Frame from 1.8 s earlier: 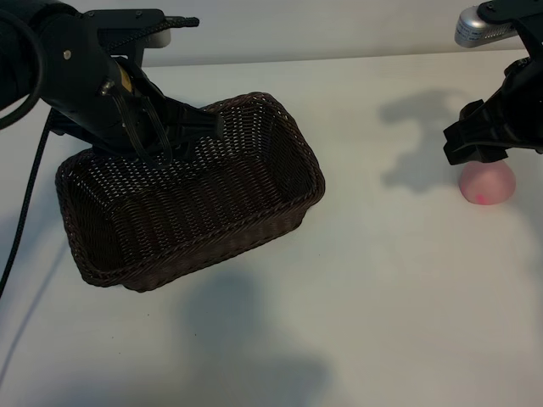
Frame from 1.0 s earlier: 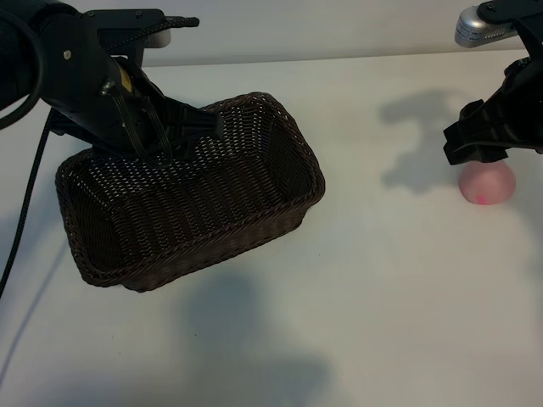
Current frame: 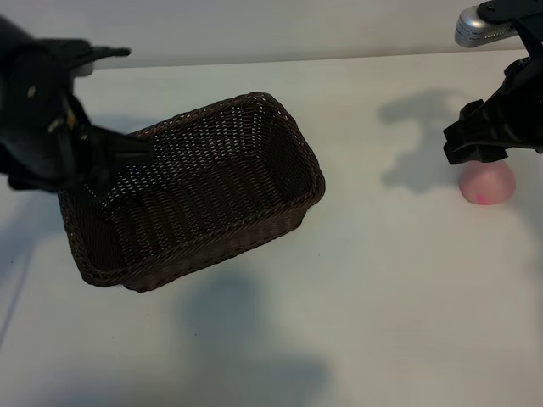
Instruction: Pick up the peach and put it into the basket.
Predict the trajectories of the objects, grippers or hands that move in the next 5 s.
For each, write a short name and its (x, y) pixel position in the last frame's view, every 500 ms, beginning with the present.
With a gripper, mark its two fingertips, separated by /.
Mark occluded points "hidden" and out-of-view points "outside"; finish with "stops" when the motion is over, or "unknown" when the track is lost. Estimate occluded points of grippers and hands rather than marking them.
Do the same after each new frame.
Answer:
dark brown wicker basket: (190, 192) (190, 192) (190, 192) (190, 192) (190, 192) (190, 192) (193, 191) (208, 190) (239, 186) (238, 169) (237, 151)
robot's left gripper: (63, 185)/(109, 183) (47, 229)/(90, 219) (45, 216)/(84, 202) (67, 230)/(104, 216) (79, 242)/(115, 229) (83, 247)/(118, 235) (93, 244)/(113, 237) (110, 240)/(126, 234) (149, 228)/(159, 223) (135, 198)/(145, 193) (135, 187)/(145, 182)

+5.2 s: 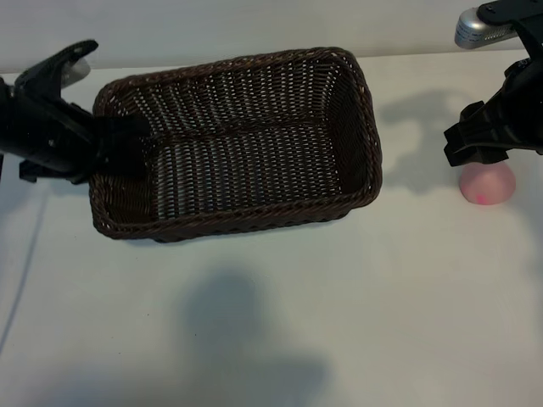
dark brown wicker basket: (237, 146) (255, 143) (265, 139) (271, 149) (276, 162) (277, 167) (278, 169) stops
robot's left gripper: (133, 174)/(143, 170) (154, 158)/(164, 155) (167, 151)/(177, 147) (178, 170)/(188, 167) (185, 173)/(194, 171) (188, 181)/(197, 178) (187, 181)/(199, 178) (179, 181)/(215, 171) (137, 150)/(178, 142) (56, 92)/(106, 94) outside

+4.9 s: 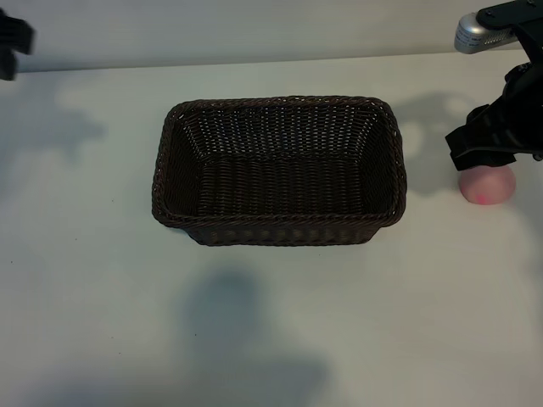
robot's left gripper: outside/(4, 61) outside outside outside outside outside stops
robot's right gripper: (446, 169)/(476, 157) (446, 169)/(476, 157) (446, 169)/(476, 157) (446, 169)/(476, 157) (446, 169)/(476, 157) (446, 168)/(476, 156) (464, 153)/(501, 142) (444, 173)/(483, 163) (456, 171)/(495, 164) (454, 186)/(488, 182) (471, 182)/(474, 181)

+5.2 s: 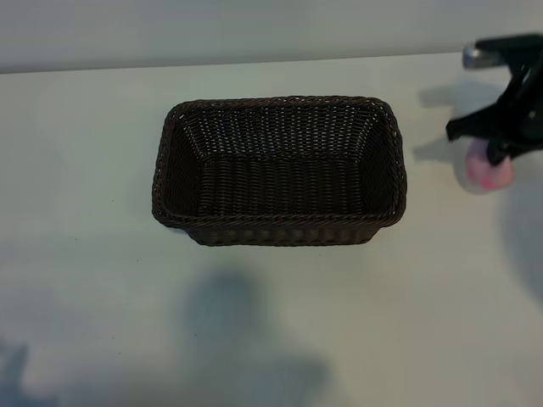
pink peach: (490, 165) (517, 90) (441, 96) (344, 137) (322, 159) (302, 181) (305, 184) (307, 200) stops
robot's right gripper: (480, 163)/(483, 162) (511, 84)/(515, 84) (425, 94)/(429, 93) (328, 135)/(332, 133) (297, 156)/(300, 155) (286, 186)/(289, 185) (283, 194)/(298, 186) (275, 190)/(306, 173) (312, 131)/(345, 114) (474, 86)/(513, 76) (528, 82)/outside

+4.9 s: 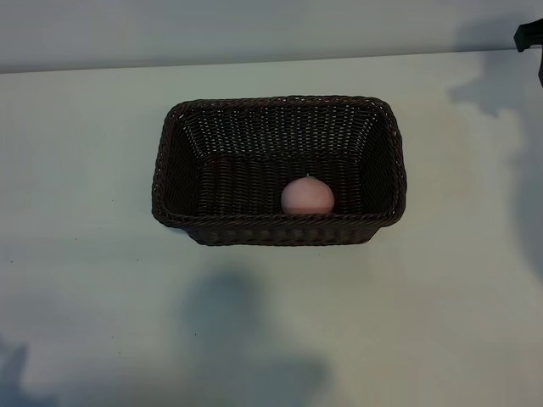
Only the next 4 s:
robot's right gripper: (528, 82)/outside outside outside outside outside outside outside outside outside

